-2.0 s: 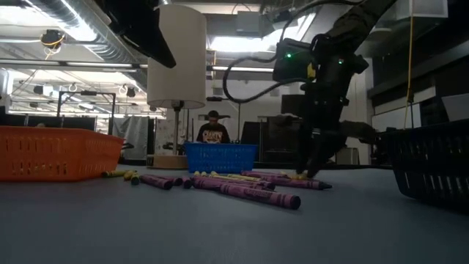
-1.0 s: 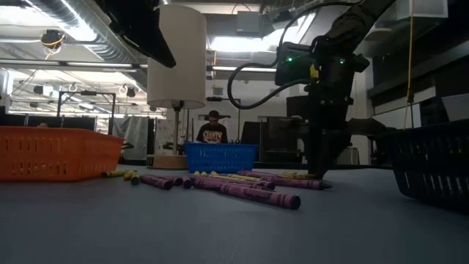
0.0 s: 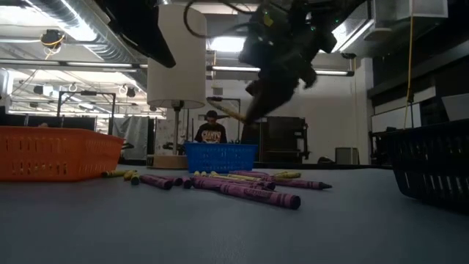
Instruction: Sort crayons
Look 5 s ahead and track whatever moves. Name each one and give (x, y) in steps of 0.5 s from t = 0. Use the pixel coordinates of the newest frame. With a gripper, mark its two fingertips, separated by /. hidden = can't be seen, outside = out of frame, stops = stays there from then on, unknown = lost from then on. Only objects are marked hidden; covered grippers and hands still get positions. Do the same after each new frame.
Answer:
yellow crayon: (228, 111) (195, 68) (193, 55) (192, 48) (193, 48) (194, 49) (167, 67) (118, 93) (79, 107) (77, 123) hidden
robot's left gripper: (172, 67)/(174, 64) (173, 66)/(174, 64) (184, 56)/(186, 54) (195, 51)/(198, 48) (196, 50)/(197, 49) (196, 50)/(197, 50) (189, 57)/(189, 57) (106, 97)/(105, 96) (83, 97)/(81, 96) (85, 97)/(76, 94) (98, 96)/(90, 95)
robot's right gripper: (245, 122)/(244, 122) (208, 83)/(208, 83) (199, 56)/(199, 57) (199, 56)/(199, 57) (199, 56)/(199, 57) (199, 56)/(199, 57) (202, 62)/(201, 70) (229, 100)/(227, 107) (261, 122)/(257, 129) (277, 141)/(273, 142) (282, 142)/(276, 143)

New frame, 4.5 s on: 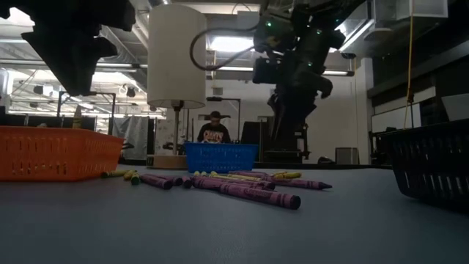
yellow crayon: (287, 176) (287, 176) (288, 176) (289, 176) (290, 176) (267, 150) (211, 109) (178, 72) (172, 66) (172, 68) (168, 72)
robot's left gripper: (85, 97)/(76, 94) (98, 96)/(90, 95) (99, 96)/(91, 95) (101, 95)/(93, 94) (106, 94)/(98, 92) (118, 89)/(110, 87) (146, 77)/(141, 75) (159, 71)/(156, 70) (168, 64)/(167, 61) stops
robot's right gripper: (277, 141)/(273, 142) (282, 142)/(276, 143) (294, 180)/(286, 178) (293, 183)/(289, 182) (293, 183)/(292, 183) (271, 154)/(270, 154) (210, 109)/(209, 109) (180, 75)/(180, 76) (173, 72)/(173, 72) stops

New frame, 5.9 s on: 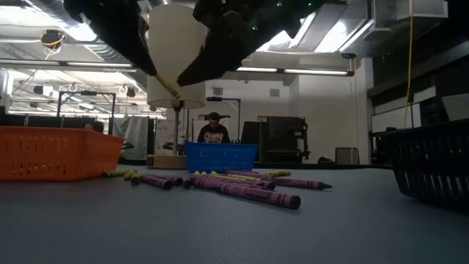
yellow crayon: (161, 81) (84, 110) (75, 122) hidden hidden hidden hidden hidden hidden hidden hidden
purple crayon: (248, 174) (248, 174) (248, 174) (248, 174) (248, 174) (248, 174) (248, 174) (248, 174) (249, 174) (241, 157) (226, 122)
robot's left gripper: (154, 73)/(154, 73) (78, 98)/(77, 98) (83, 98)/(79, 98) (89, 97)/(83, 98) (91, 97)/(85, 97) (92, 97)/(87, 97) stops
robot's right gripper: (180, 79)/(179, 82) (228, 124)/(224, 124) (257, 139)/(253, 137) (254, 141)/(255, 142) (256, 160)/(260, 160) (256, 159)/(263, 159) (260, 177)/(267, 174) (261, 185)/(266, 183) (264, 185)/(264, 185) (260, 159)/(261, 159) (236, 112)/(237, 113)

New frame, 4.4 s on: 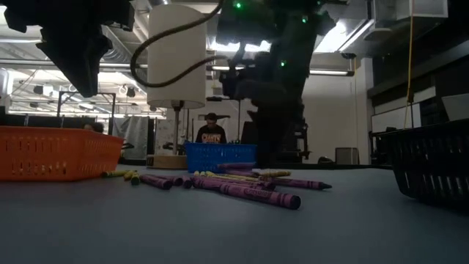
purple crayon: (244, 166) (229, 127) (220, 112) (222, 122) (222, 122) hidden hidden hidden hidden hidden hidden
robot's right gripper: (260, 167)/(261, 167) (243, 119)/(244, 120) (229, 114)/(230, 114) (230, 124)/(231, 124) (230, 124)/(231, 124) (229, 124)/(232, 124) (273, 133)/(274, 132) (290, 124)/(287, 124) (311, 158)/(306, 155) (301, 169)/(299, 166) (294, 168)/(296, 166)

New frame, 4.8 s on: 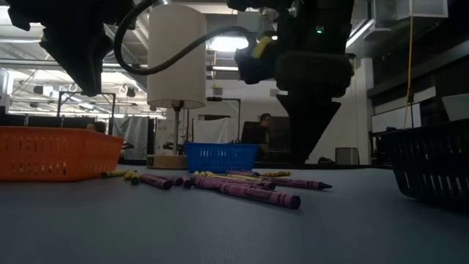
purple crayon: (296, 183) (296, 183) (300, 183) (301, 183) (294, 175) (283, 160) (269, 147) (255, 144) hidden hidden hidden
robot's left gripper: (98, 95)/(93, 95) (98, 95)/(93, 95) (100, 95)/(94, 95) (102, 95)/(97, 94) (141, 84)/(137, 83) (157, 91)/(156, 90) (162, 97)/(162, 97) (162, 97)/(162, 97) (162, 97)/(162, 97) (167, 95)/(168, 95) (167, 95)/(168, 94)
robot's right gripper: (295, 168)/(296, 165) (294, 179)/(297, 176) (299, 193)/(301, 188) (299, 193)/(301, 188) (299, 190)/(299, 190) (287, 170)/(287, 169) (267, 143)/(267, 142) (253, 144)/(253, 144) (254, 139)/(254, 138) (223, 123)/(223, 122) (226, 128)/(226, 124)

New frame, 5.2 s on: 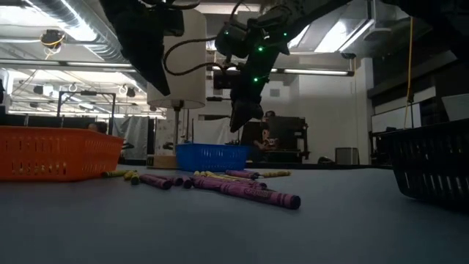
yellow crayon: (276, 175) (276, 175) (276, 175) (276, 175) (276, 175) (276, 175) (272, 170) (249, 150) (226, 129) (208, 115) (209, 115)
robot's left gripper: (167, 94)/(168, 93) (190, 98)/(189, 93) (194, 106)/(193, 100) (192, 109)/(191, 104) (192, 109)/(191, 104) (192, 109)/(191, 104) (192, 109)/(191, 104) (192, 109)/(191, 104) (195, 105)/(195, 99) (196, 104)/(197, 99) (193, 110)/(197, 103)
robot's right gripper: (231, 130)/(231, 125) (257, 119)/(255, 118) (270, 130)/(267, 131) (277, 155)/(273, 155) (280, 174)/(275, 171) (281, 179)/(278, 177) (280, 179)/(279, 178) (263, 161)/(263, 161) (225, 128)/(225, 129) (209, 116)/(210, 117) (206, 113)/(207, 114)

